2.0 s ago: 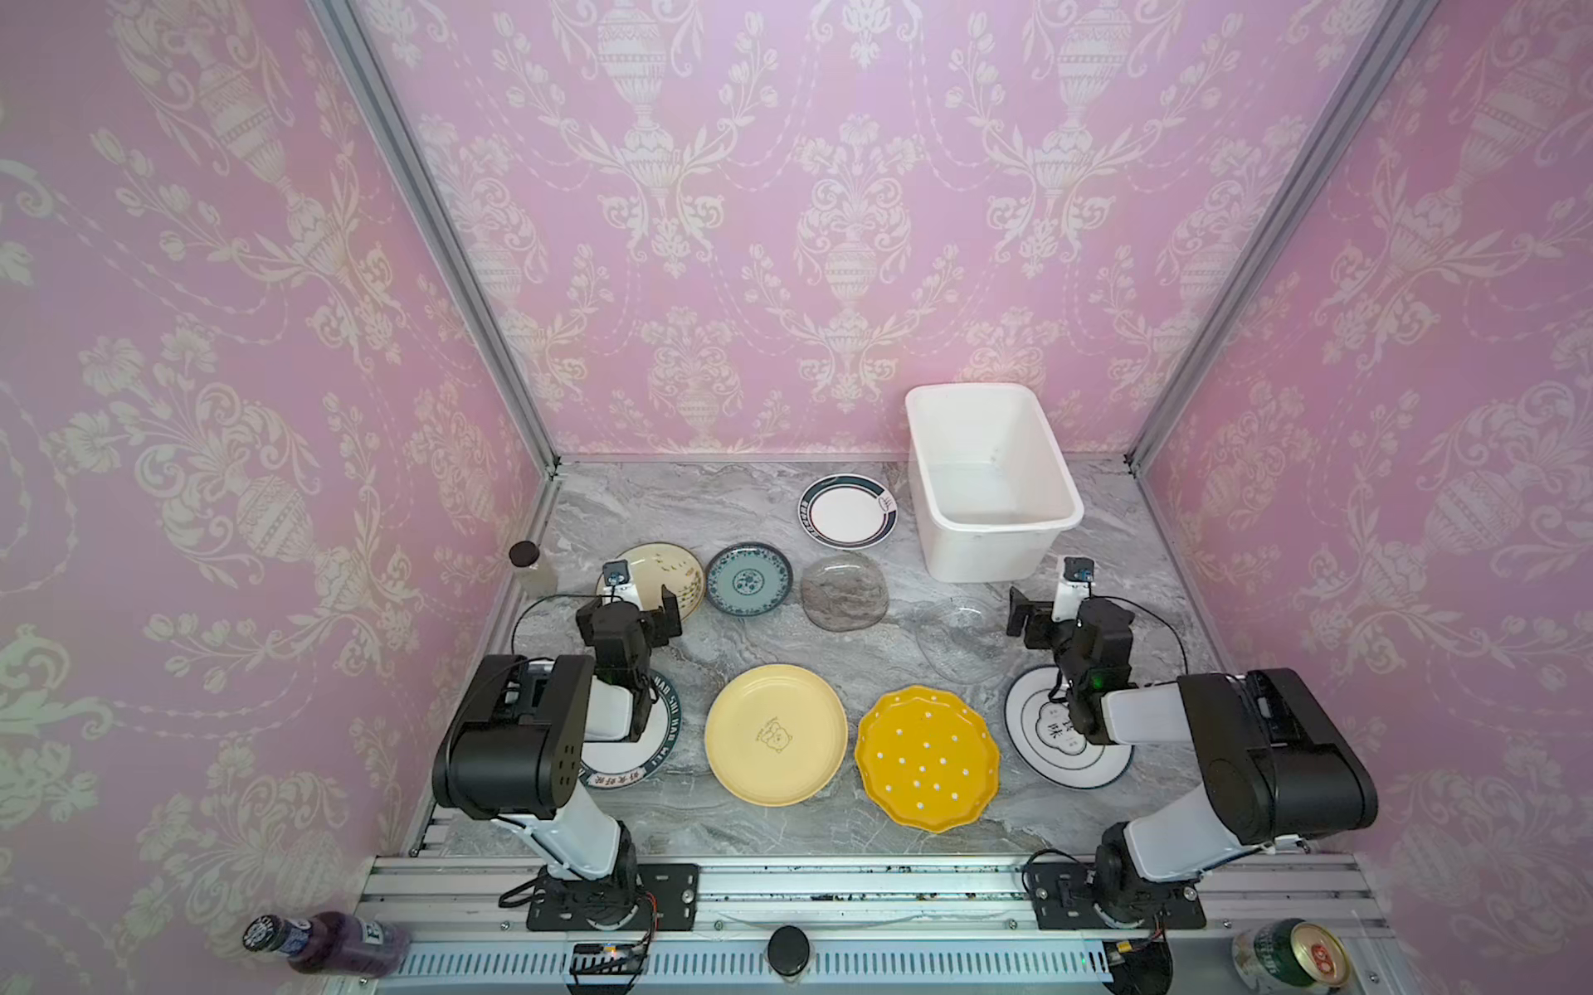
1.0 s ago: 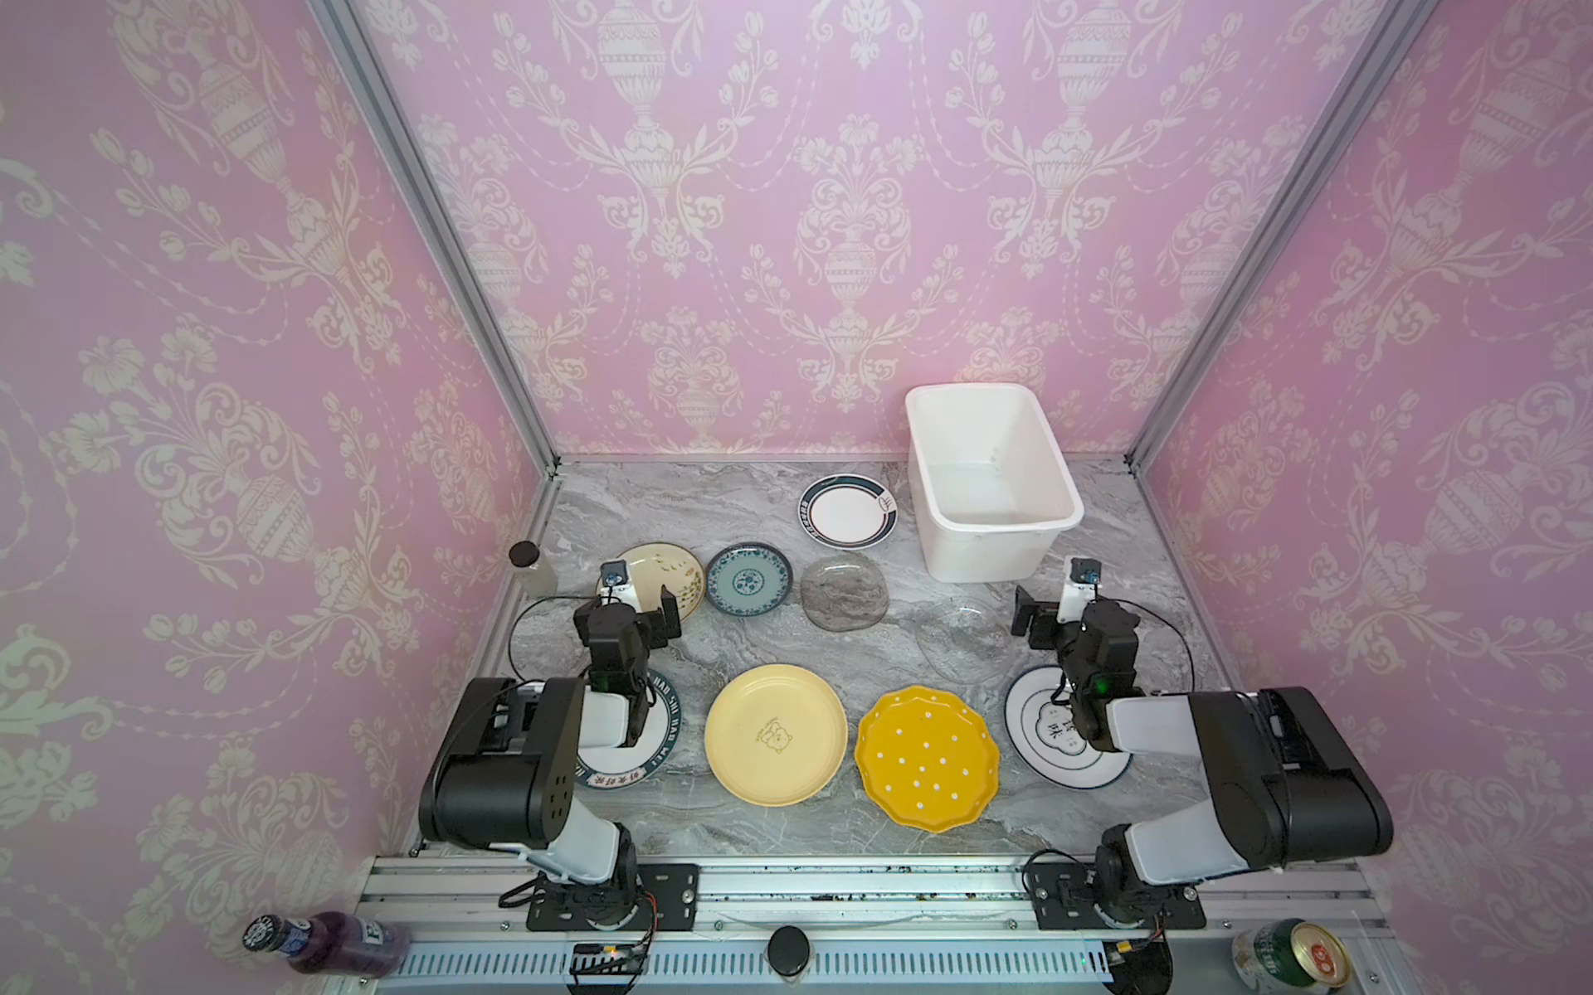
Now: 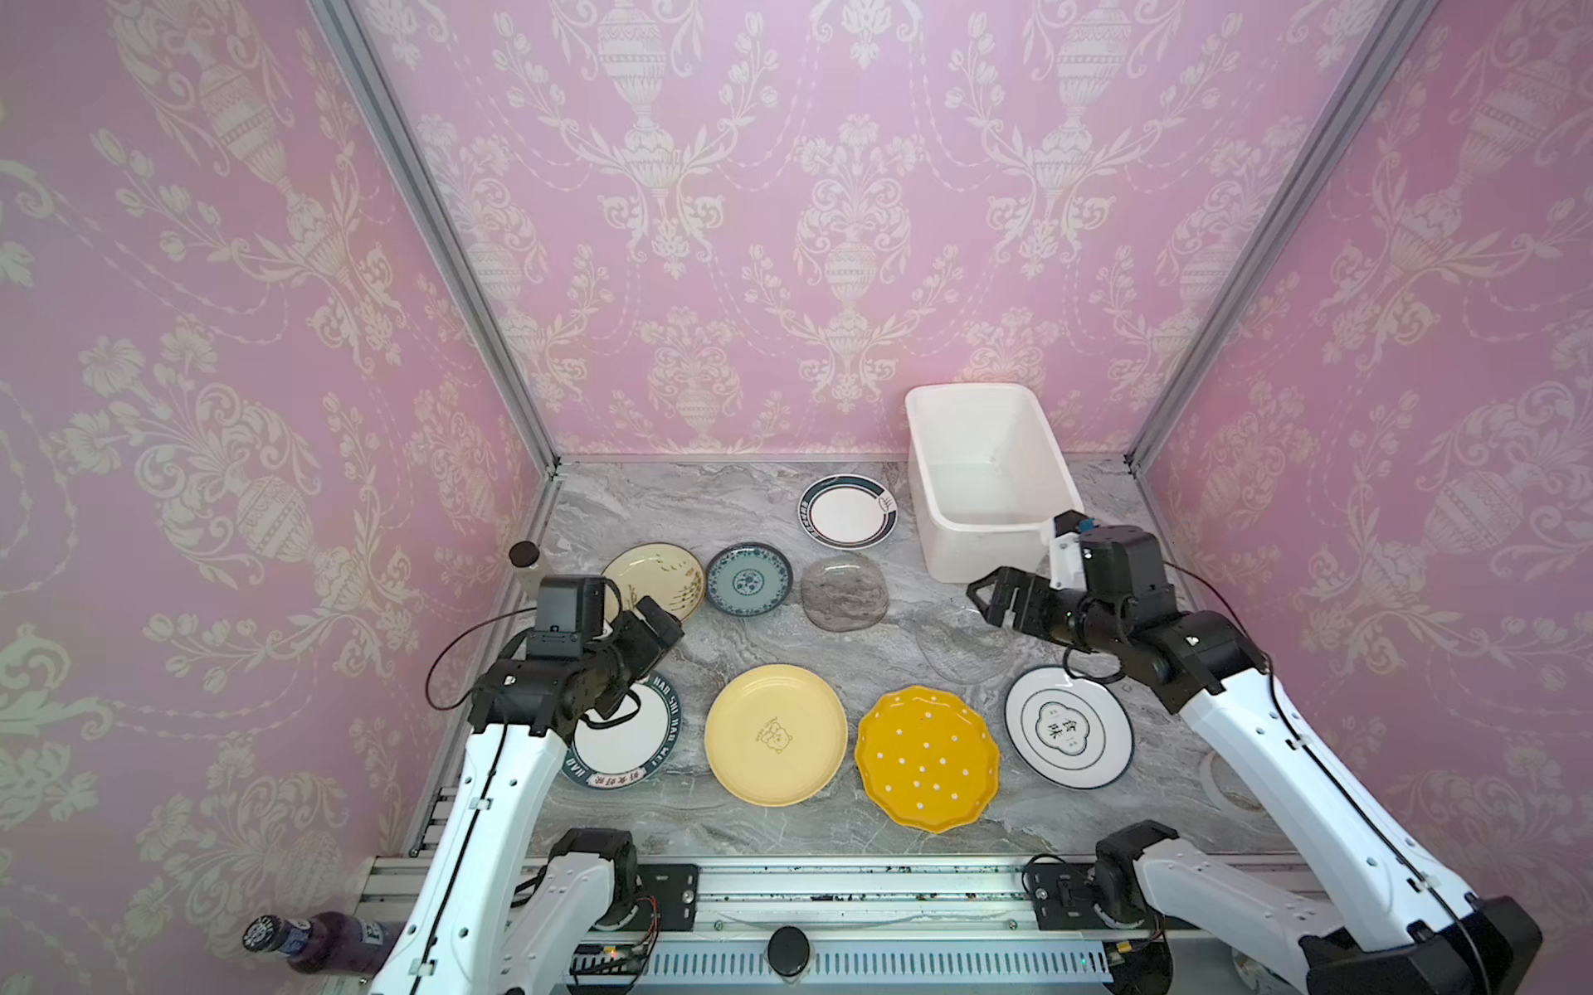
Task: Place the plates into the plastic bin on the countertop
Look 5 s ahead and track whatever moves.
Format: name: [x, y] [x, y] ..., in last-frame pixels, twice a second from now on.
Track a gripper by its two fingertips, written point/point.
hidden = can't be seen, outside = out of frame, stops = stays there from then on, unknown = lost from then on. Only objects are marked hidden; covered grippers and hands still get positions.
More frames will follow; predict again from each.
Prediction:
pale yellow plate: [777, 734] [777, 734] [777, 734] [777, 734] [777, 719] [781, 659] [779, 620] [779, 622] [810, 601] [823, 579] [877, 489]
robot's left gripper: [632, 675]/[678, 623] [678, 766]/[727, 717] [686, 772]/[728, 718] [687, 771]/[727, 716] [690, 769]/[730, 714] [711, 714]/[751, 673] [738, 671]/[745, 664] [735, 674]/[738, 671] [761, 655]/[764, 651] [763, 647]/[767, 644] [690, 631]/[718, 600]
robot's right gripper: [971, 588]/[1025, 605] [831, 688]/[881, 683] [818, 700]/[851, 693] [832, 709]/[839, 707] [835, 703]/[837, 703] [853, 635]/[854, 636] [848, 634]/[850, 634] [840, 628]/[857, 633] [870, 626]/[884, 628] [873, 619]/[877, 620] [926, 523]/[929, 526]

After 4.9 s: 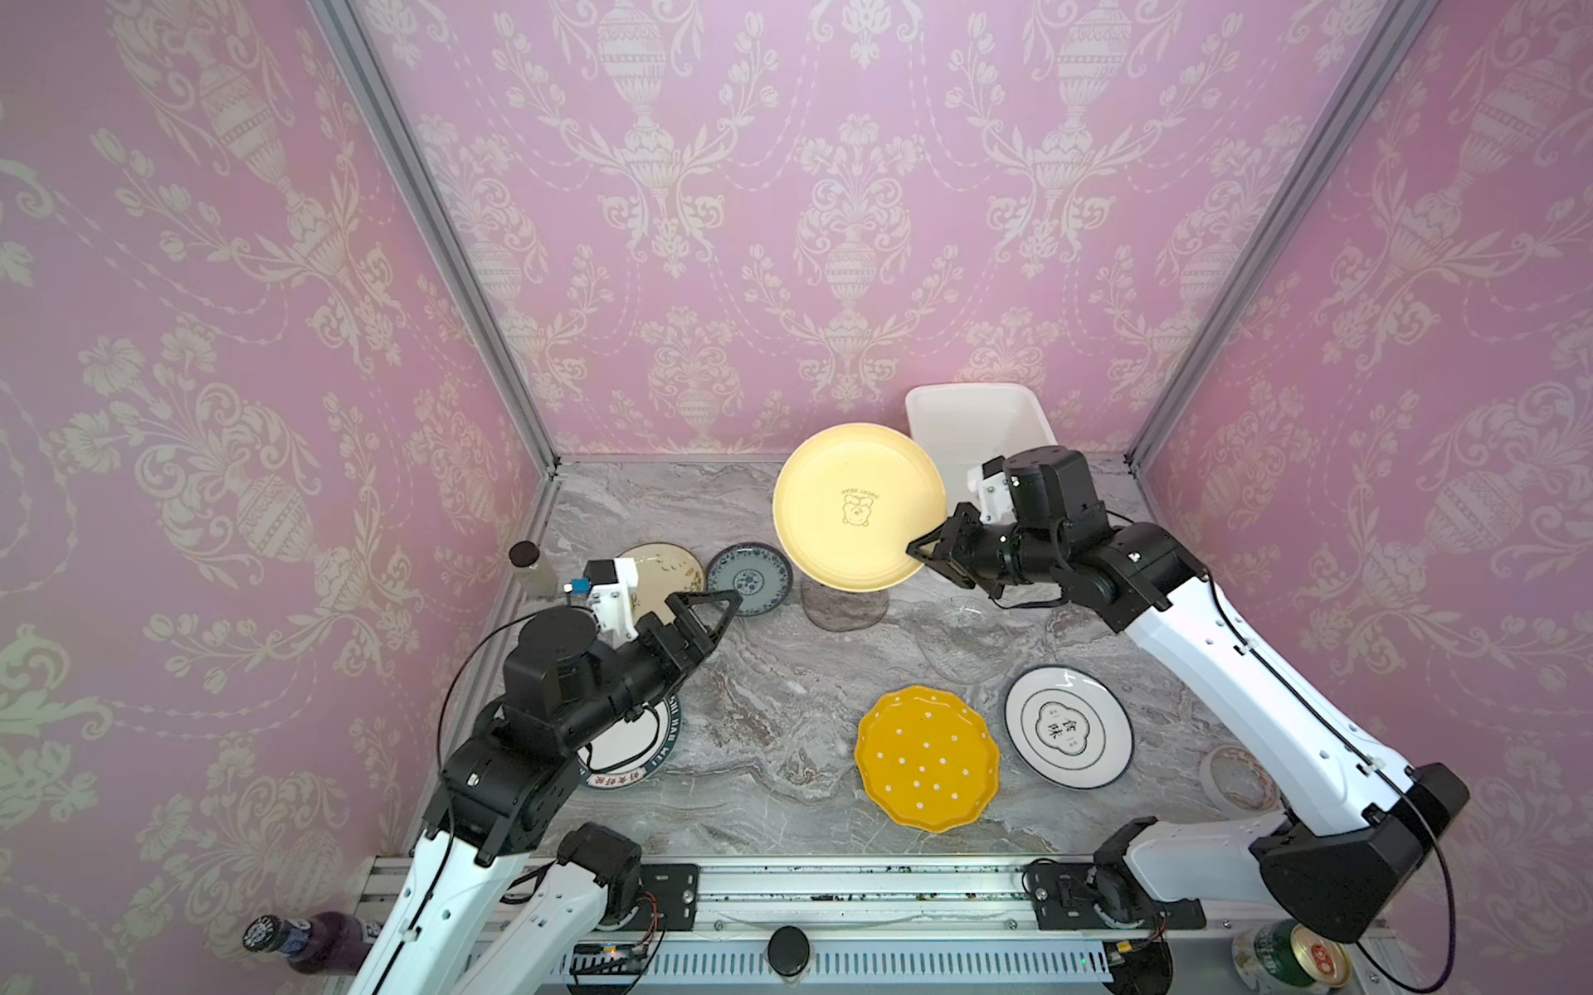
pale yellow plate: [859, 507] [951, 413] [968, 403] [973, 418] [976, 445] [978, 483] [987, 502] stops
robot's left gripper: [712, 631]/[741, 597] [685, 639]/[721, 610] [702, 644]/[745, 616] [704, 644]/[746, 617] [707, 645]/[750, 616] [712, 643]/[754, 614] [709, 643]/[752, 614] [708, 645]/[751, 616] [710, 650]/[754, 619] [704, 624]/[753, 596] [668, 584]/[730, 566]
robot's right gripper: [909, 549]/[912, 551] [965, 464]/[967, 468] [975, 445]/[976, 449] [980, 460]/[981, 463] [979, 483]/[980, 487] [975, 512]/[976, 515] [985, 535]/[987, 538] [999, 539]/[1000, 542] [988, 537]/[996, 548] [981, 513]/[1014, 548] [998, 498]/[1048, 531]

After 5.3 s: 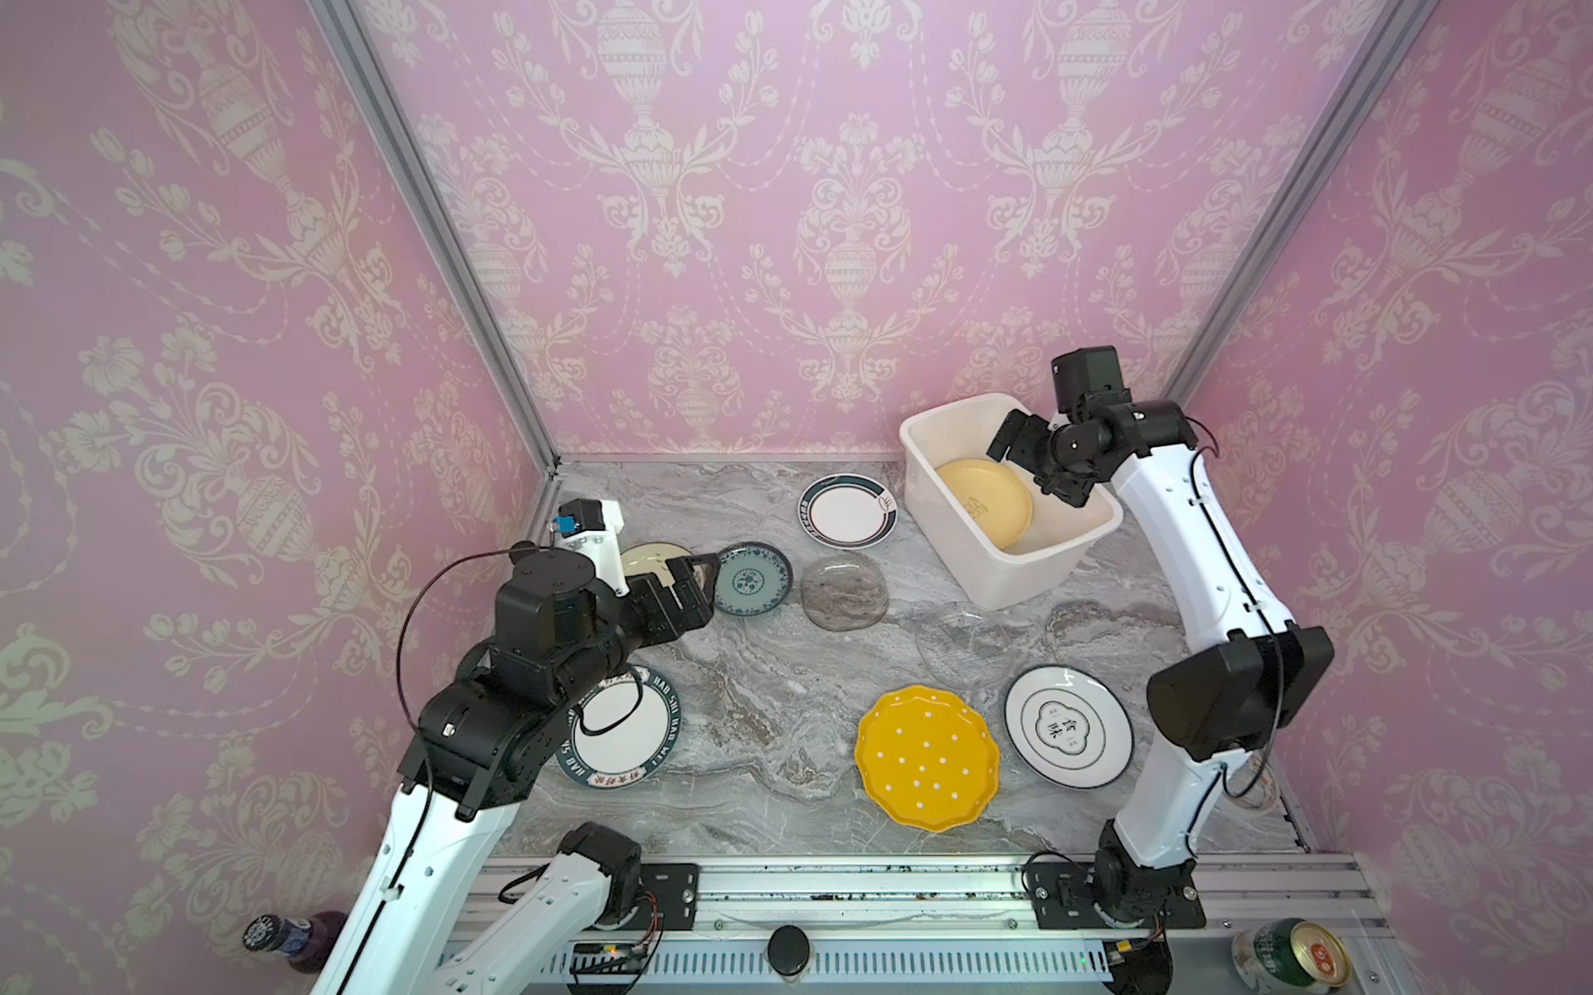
yellow polka-dot plate: [926, 759] [926, 759] [926, 759] [926, 758] [925, 757] [924, 757] [922, 753] [921, 748] [920, 740] [919, 728] [921, 726]
robot's left gripper: [654, 580]/[718, 561] [706, 648]/[766, 626] [791, 703]/[856, 699] [834, 722]/[895, 707] [846, 739]/[903, 715] [858, 746]/[913, 717] stops
robot's right gripper: [993, 452]/[1048, 484] [994, 571]/[1047, 590] [987, 751]/[1044, 776] [972, 764]/[1023, 797] [955, 756]/[998, 793] [945, 748]/[983, 785] [949, 746]/[980, 779] [951, 744]/[978, 773] [948, 728]/[970, 754] [949, 726]/[962, 743] [954, 734]/[960, 742]

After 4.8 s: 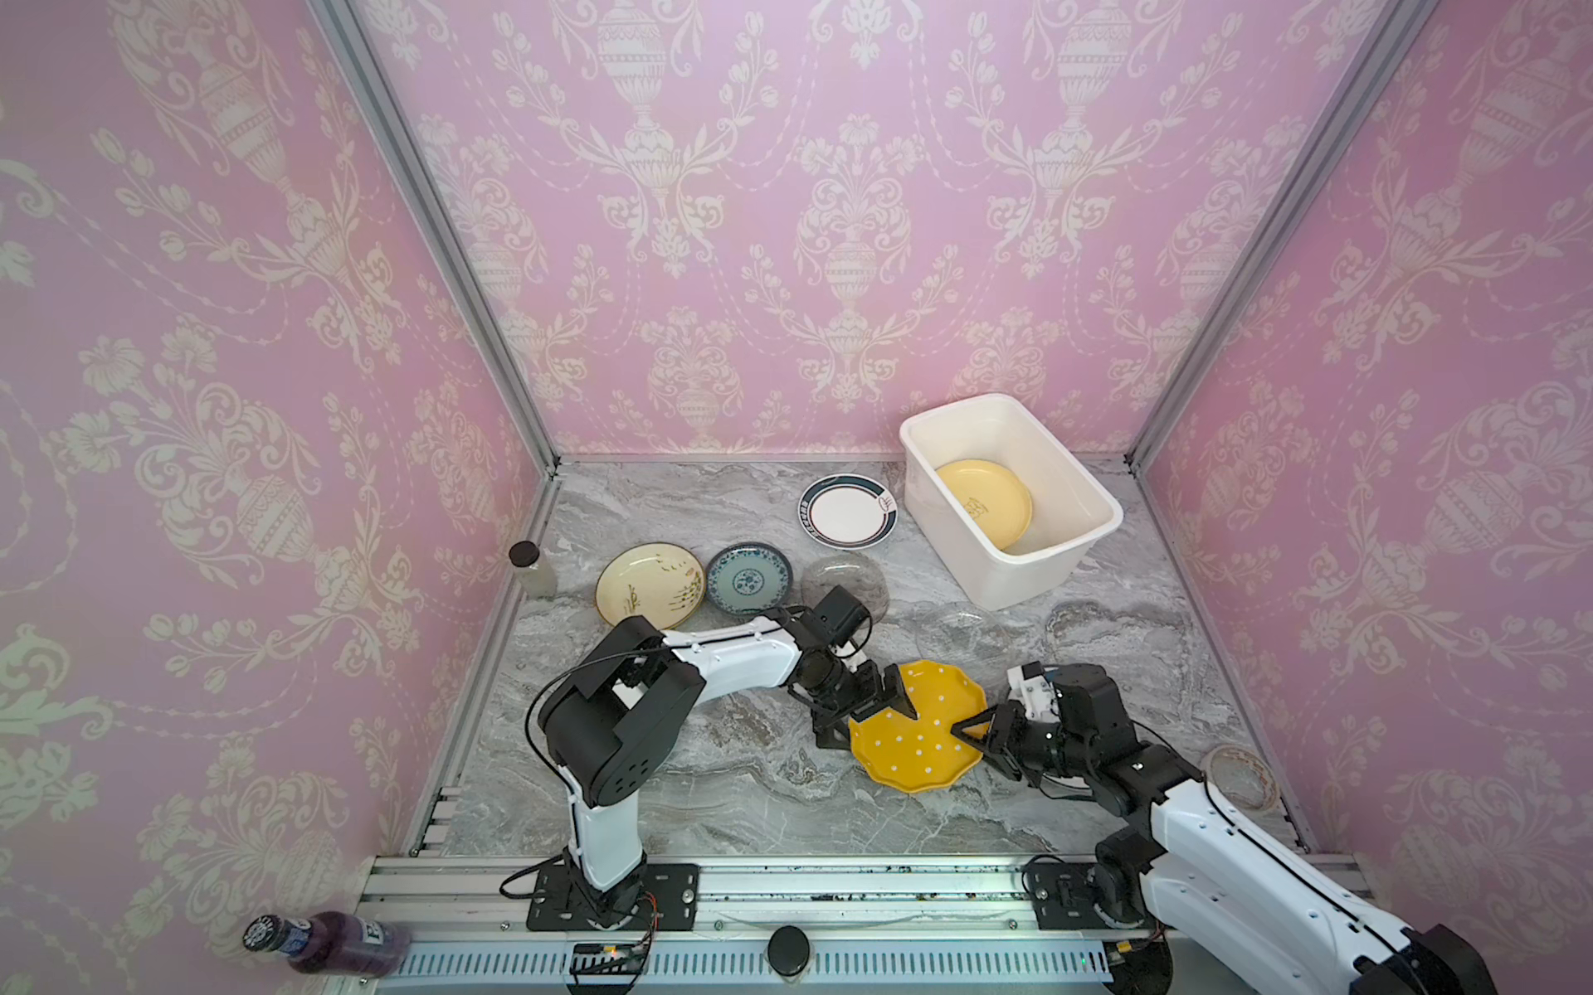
yellow polka-dot plate: [919, 726] [926, 724] [935, 688] [928, 547] [961, 458] [1003, 438] [1001, 462] [1001, 496] [998, 500] stops
robot's left gripper: [861, 748]/[915, 718] [864, 747]/[918, 718] [825, 676]/[874, 648] [760, 640]/[803, 617] [802, 536]/[861, 539] [858, 483]/[922, 497] [861, 486]/[926, 500] [868, 492]/[931, 507] [878, 504]/[939, 518] stops
robot's right gripper: [951, 730]/[960, 742] [958, 737]/[964, 744] [977, 707]/[986, 714] [972, 546]/[982, 551] [992, 467]/[999, 477] [1025, 452]/[1028, 463] [1024, 474]/[1027, 484] [1013, 501]/[1016, 511] [1008, 498]/[1011, 507] [1002, 500]/[1010, 519] [1005, 483]/[1033, 521]

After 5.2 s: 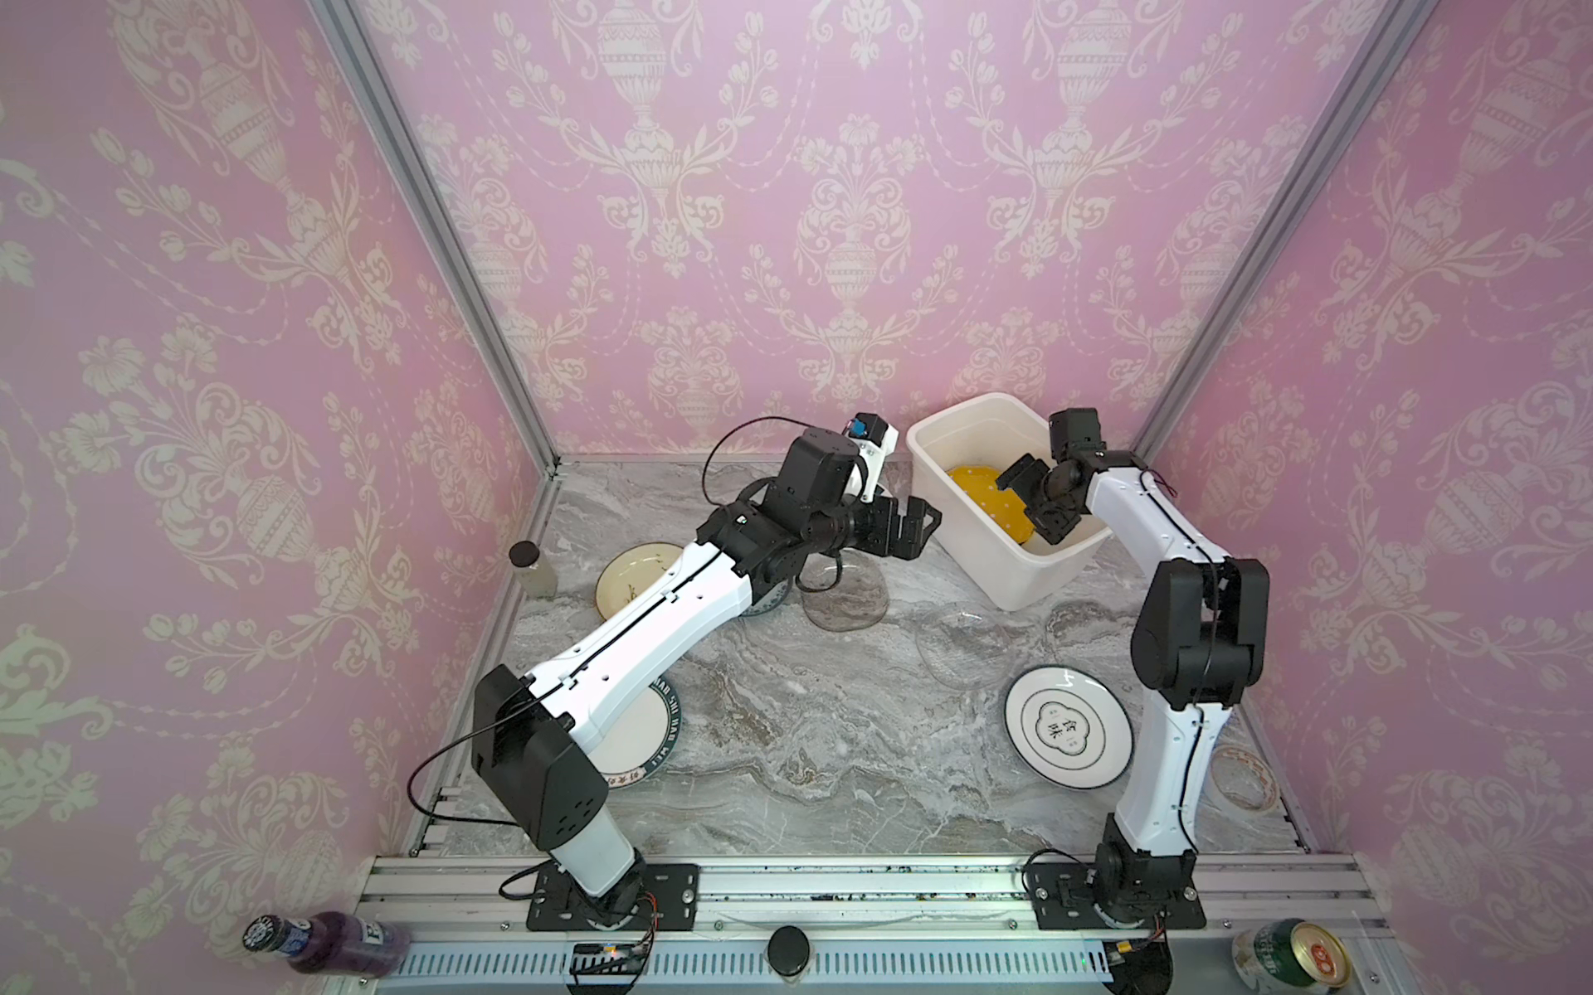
robot's left gripper: [876, 504]/[938, 518] [806, 489]/[870, 482] [746, 535]/[805, 511] [750, 575]/[808, 549] [772, 542]/[811, 514] [775, 534]/[807, 508] [784, 519]/[813, 498] [794, 517]/[813, 501] [804, 518]/[811, 513] [810, 513]/[812, 512] [790, 512]/[792, 510]
robot's right gripper: [1002, 488]/[1036, 526] [1007, 472]/[1052, 506] [990, 497]/[1036, 517] [922, 602]/[958, 617] [871, 654]/[906, 645] [846, 633]/[885, 612] [848, 604]/[892, 579] [845, 597]/[889, 578] [850, 592]/[894, 576] [852, 587]/[897, 572] [871, 553]/[920, 544]

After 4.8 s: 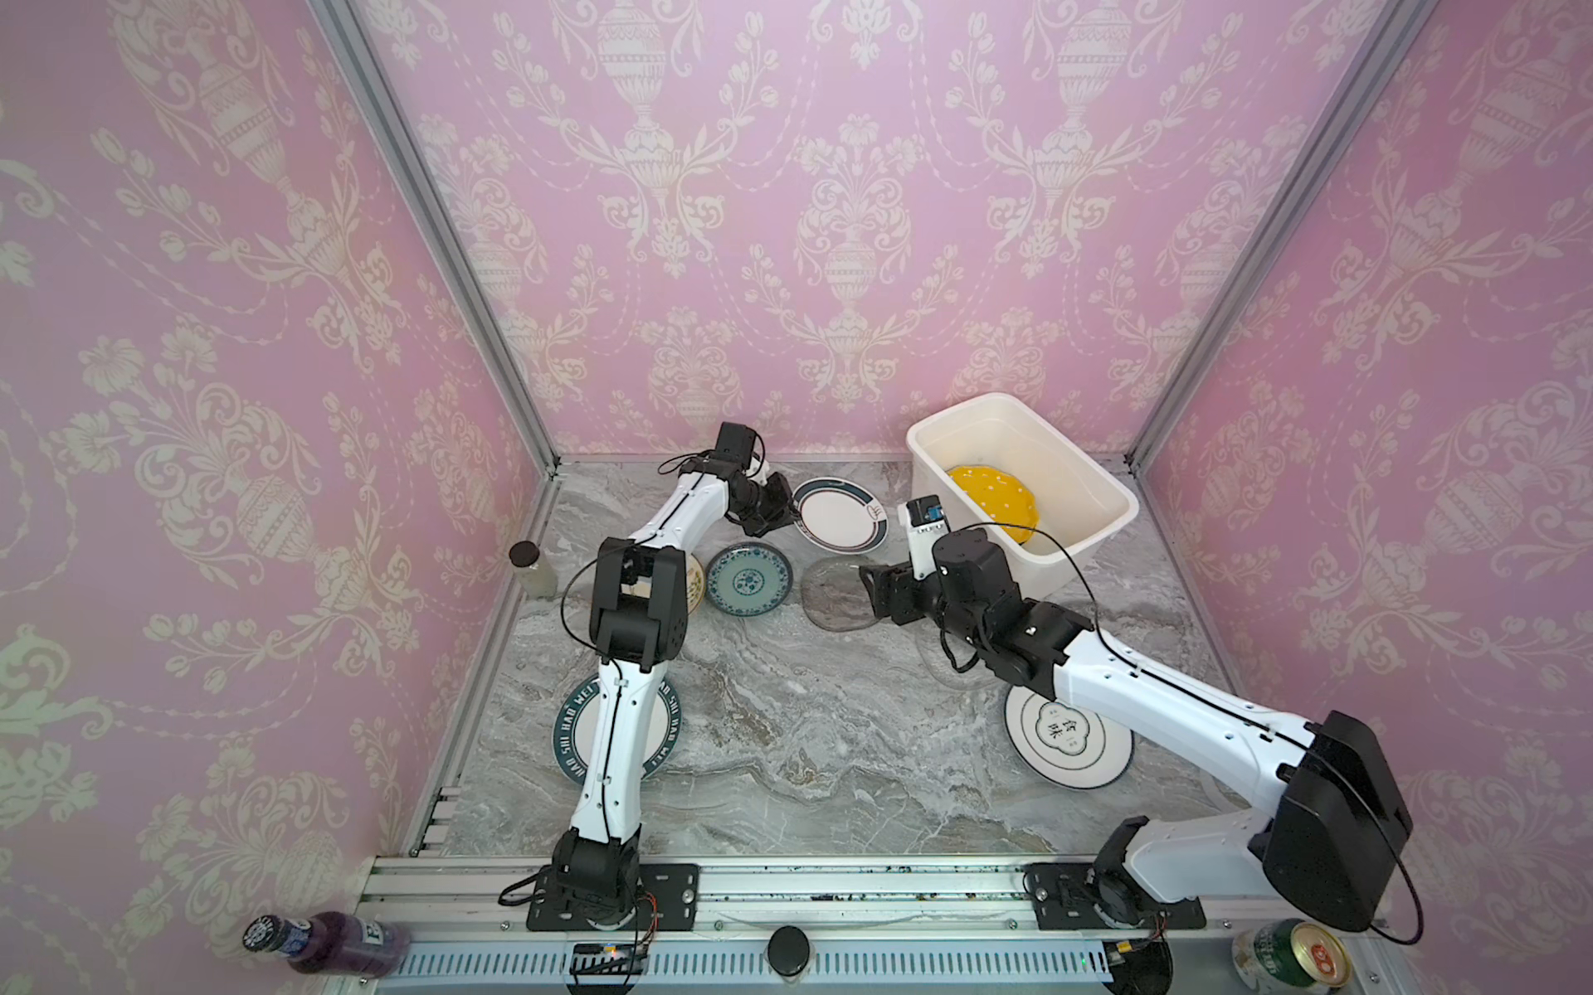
white plate with green and red rim: [839, 515] [824, 488] [841, 493] [881, 524] [904, 522] [904, 505] [973, 438] [1000, 442] [1006, 451] [995, 479] [993, 493]
robot's left gripper: [797, 516]/[799, 514] [779, 502]/[781, 500] [784, 512]/[786, 509] [825, 549]/[827, 547] [843, 539]/[845, 537] [831, 538]/[863, 504] [805, 504]/[847, 470] [829, 504]/[882, 485] [840, 512]/[898, 501] [843, 517]/[902, 506] [845, 526]/[904, 515]
robot's right gripper: [861, 569]/[908, 557] [894, 512]/[937, 521] [928, 494]/[955, 517] [928, 502]/[938, 517] [933, 512]/[934, 514] [938, 494]/[939, 496] [1005, 441]/[1006, 444] [1037, 442]/[1038, 445] [1033, 458]/[1034, 461] [1015, 490]/[1015, 493] [1005, 487]/[1009, 504]

